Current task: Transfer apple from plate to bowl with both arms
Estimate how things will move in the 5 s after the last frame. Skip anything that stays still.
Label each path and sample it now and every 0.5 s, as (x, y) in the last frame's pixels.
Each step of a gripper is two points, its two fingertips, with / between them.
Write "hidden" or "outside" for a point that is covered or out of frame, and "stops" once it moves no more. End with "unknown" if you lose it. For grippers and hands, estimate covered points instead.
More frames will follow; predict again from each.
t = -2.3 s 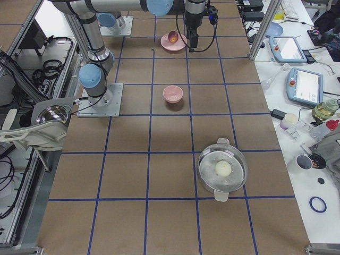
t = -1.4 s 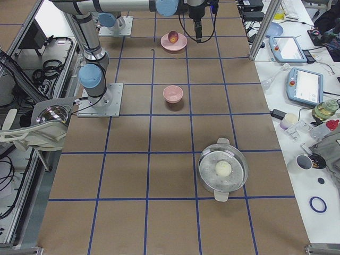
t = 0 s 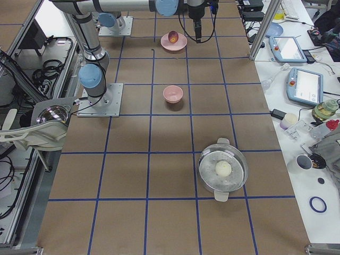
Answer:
small pink bowl: (173, 94) (173, 94) (173, 94) (173, 94) (173, 94) (173, 94) (173, 94) (176, 87) (177, 79) (176, 71) (175, 66)
robot's left gripper: outside outside/(181, 1) outside/(180, 5) (178, 6)/(179, 13) (175, 21)/(175, 27) (174, 26)/(174, 33) (175, 30)/(175, 37) (174, 33)/(174, 39) (174, 33)/(174, 39) (173, 34)/(171, 40) (174, 32)/(170, 39)
robot's right gripper: (198, 31)/(199, 42) (197, 31)/(199, 42) (197, 33)/(198, 43) (194, 53)/(195, 65) (184, 81)/(184, 94) (174, 94)/(174, 105) (172, 102)/(172, 105) (176, 99)/(176, 100) (176, 82)/(176, 83) (172, 71)/(172, 72) (179, 66)/(177, 73)

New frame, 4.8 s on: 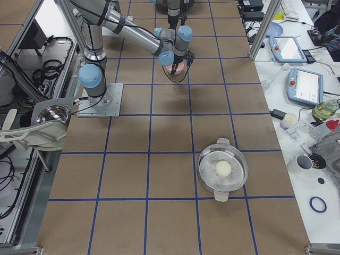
red apple: hidden hidden hidden (171, 35) (175, 33) (179, 30) (180, 39) (181, 50) (179, 57) (176, 61) (175, 63)
robot's left gripper: (173, 33)/(170, 40) (174, 32)/(169, 39) (172, 33)/(166, 39) (171, 34)/(166, 40) (173, 31)/(171, 36) (179, 28)/(179, 33) (179, 40)/(181, 45) (181, 51)/(183, 56) (179, 57)/(181, 62) (175, 59)/(178, 65) (174, 60)/(178, 66)
robot's right gripper: (174, 69)/(173, 73) (188, 63)/(187, 73) (190, 49)/(190, 60) (188, 32)/(188, 42) (186, 22)/(188, 33) stops

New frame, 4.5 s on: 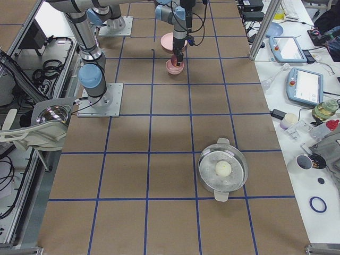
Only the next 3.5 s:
robot's left gripper: (175, 59)/(178, 65) (174, 60)/(178, 66) (178, 54)/(181, 61) (183, 41)/(184, 48) (187, 16)/(186, 23) outside outside outside

